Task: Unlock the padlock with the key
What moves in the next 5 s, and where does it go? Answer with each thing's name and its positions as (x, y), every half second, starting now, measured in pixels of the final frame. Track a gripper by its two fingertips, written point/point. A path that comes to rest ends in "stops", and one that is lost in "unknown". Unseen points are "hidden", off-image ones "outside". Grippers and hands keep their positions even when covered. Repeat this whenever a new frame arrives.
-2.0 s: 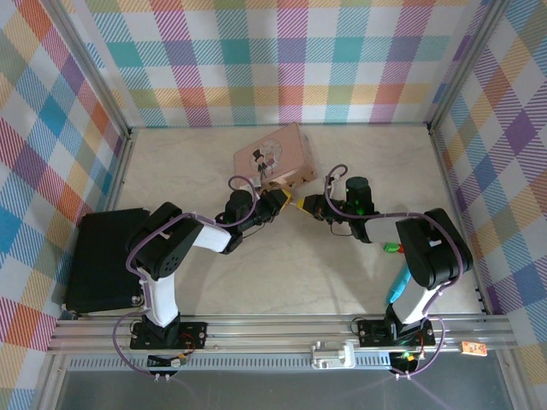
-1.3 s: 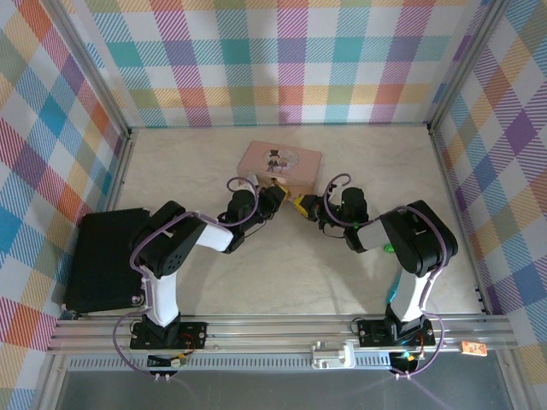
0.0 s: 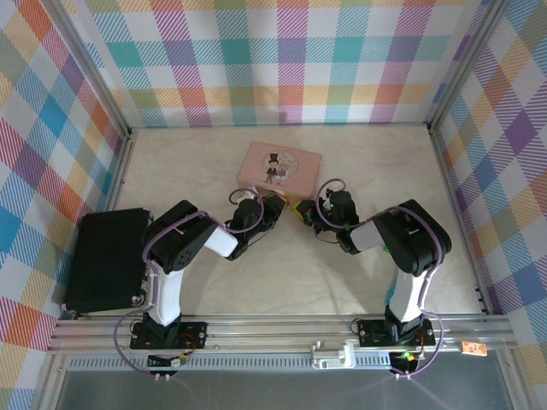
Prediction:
pink tin box: (279, 172) (279, 172) (279, 173) (280, 173) (280, 173) (281, 171) (284, 174) (288, 175) (291, 171) stops
small brass padlock: (281, 197) (281, 198) (282, 200) (283, 202) (284, 201) (284, 194) (289, 187) (293, 184) (296, 187) (299, 192) (298, 195)
small metal key: (291, 206) (290, 206) (292, 207) (293, 208) (292, 208) (291, 203) (296, 197) (300, 194) (303, 198) (305, 203) (306, 205)
robot's left gripper: (286, 202)/(286, 200) (285, 202)/(286, 200) (288, 203)/(289, 201) (288, 204)/(288, 202) (288, 203)/(289, 201) (290, 200)/(290, 198) (296, 189)/(296, 188) (301, 188)/(301, 187) (307, 191)/(308, 190) (305, 199)/(306, 198) (305, 199)/(305, 198)
robot's right gripper: (294, 207)/(294, 207) (293, 207)/(293, 207) (296, 207)/(297, 207) (296, 206)/(296, 207) (294, 208)/(294, 208) (291, 207)/(291, 207) (295, 199)/(295, 199) (300, 200)/(300, 201) (302, 200)/(306, 208) (308, 197)/(314, 203) (306, 210)/(310, 214)

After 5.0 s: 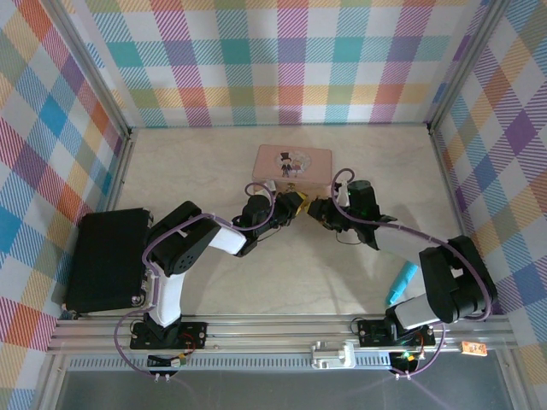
small brass padlock: (298, 195) (297, 195) (296, 196) (295, 200) (293, 198) (291, 192) (292, 189) (296, 201) (294, 210) hidden hidden
robot's left gripper: (304, 199)/(305, 197) (303, 199)/(304, 197) (302, 199)/(302, 197) (300, 203)/(301, 201) (300, 202)/(300, 200) (297, 196)/(298, 195) (299, 190)/(300, 189) (298, 207)/(300, 205) (288, 215)/(299, 202) (256, 206)/(266, 191) (239, 208)/(248, 192)
robot's right gripper: (306, 210)/(310, 214) (304, 205)/(307, 208) (306, 205)/(306, 205) (302, 209)/(304, 211) (302, 210)/(302, 210) (298, 205)/(298, 205) (301, 198)/(300, 205) (314, 193)/(322, 204) (317, 209)/(331, 215) (287, 220)/(302, 216) (285, 222)/(296, 216)

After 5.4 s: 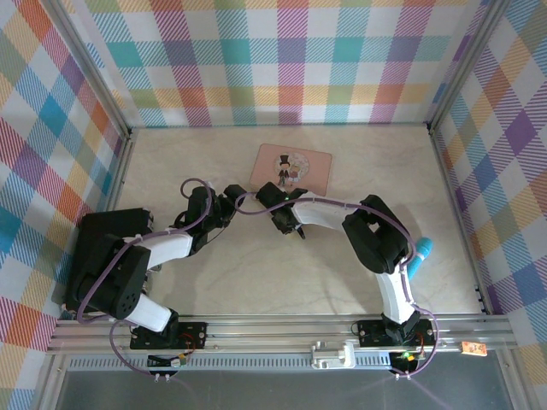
pink tin box: (291, 174) (289, 172) (288, 173) (288, 175) (287, 176) (286, 176) (285, 176) (281, 175) (278, 176) stops
robot's left gripper: (234, 207)/(243, 191) (233, 211)/(243, 197) (250, 209)/(257, 199) (274, 207)/(278, 202) (279, 205)/(281, 203) (282, 202)/(282, 202) (279, 202)/(279, 202) (278, 203)/(280, 202) (276, 206)/(278, 204) (273, 209)/(275, 207) (268, 213)/(271, 209)
robot's right gripper: (289, 223)/(299, 217) (294, 216)/(296, 215) (290, 217)/(290, 217) (286, 218)/(286, 218) (284, 217)/(285, 217) (282, 216)/(290, 212) (314, 185)/(333, 188) stops

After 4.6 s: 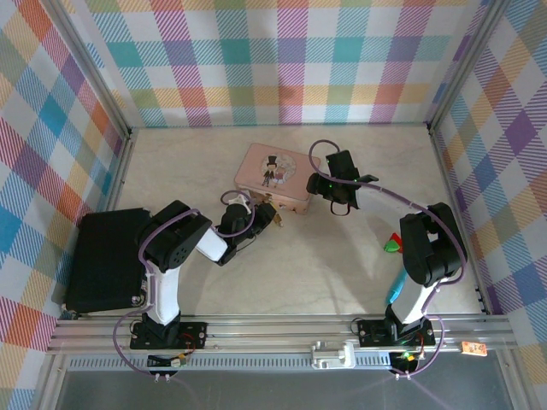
small brass padlock: (273, 211) (274, 211) (274, 210) hidden hidden hidden hidden (269, 197) stops
robot's left gripper: (273, 209)/(274, 207) (268, 213)/(271, 210) (269, 208)/(272, 205) (242, 200)/(246, 192) (229, 190)/(233, 182) (229, 195)/(233, 188) (233, 202)/(237, 195) (256, 210)/(259, 204) (266, 202)/(268, 197) (268, 201)/(270, 198) (270, 199)/(270, 199)
robot's right gripper: (313, 185)/(330, 191) (313, 185)/(330, 191) (312, 184)/(328, 189) (275, 219)/(292, 211) (268, 227)/(280, 216) (277, 220)/(285, 213) (279, 216)/(282, 214) (274, 215)/(276, 214) (272, 216)/(274, 215) stops

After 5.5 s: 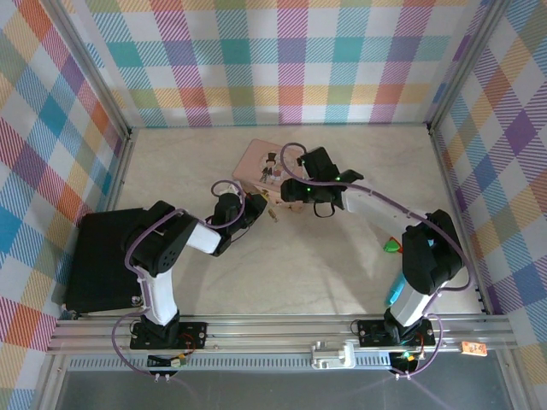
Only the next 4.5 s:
small brass padlock: (267, 202) (264, 203) (259, 203) (258, 210) (263, 230) (268, 251) (268, 255) stops
small metal key: (272, 214) (270, 213) (264, 209) (260, 211) (264, 226) (268, 240) stops
robot's left gripper: (266, 199)/(266, 198) (262, 199)/(262, 199) (252, 197)/(252, 197) (238, 192)/(239, 192) (253, 196)/(253, 196) (269, 235)/(269, 235) (246, 224)/(274, 217) (156, 195)/(187, 182) (152, 217)/(182, 209) (166, 211)/(195, 205)
robot's right gripper: (287, 192)/(306, 192) (295, 183)/(317, 190) (293, 184)/(309, 194) (296, 182)/(312, 192) (291, 176)/(319, 180) (328, 195)/(358, 195) (366, 196)/(396, 200) (365, 199)/(393, 201) (366, 195)/(395, 198) (366, 194)/(395, 196)

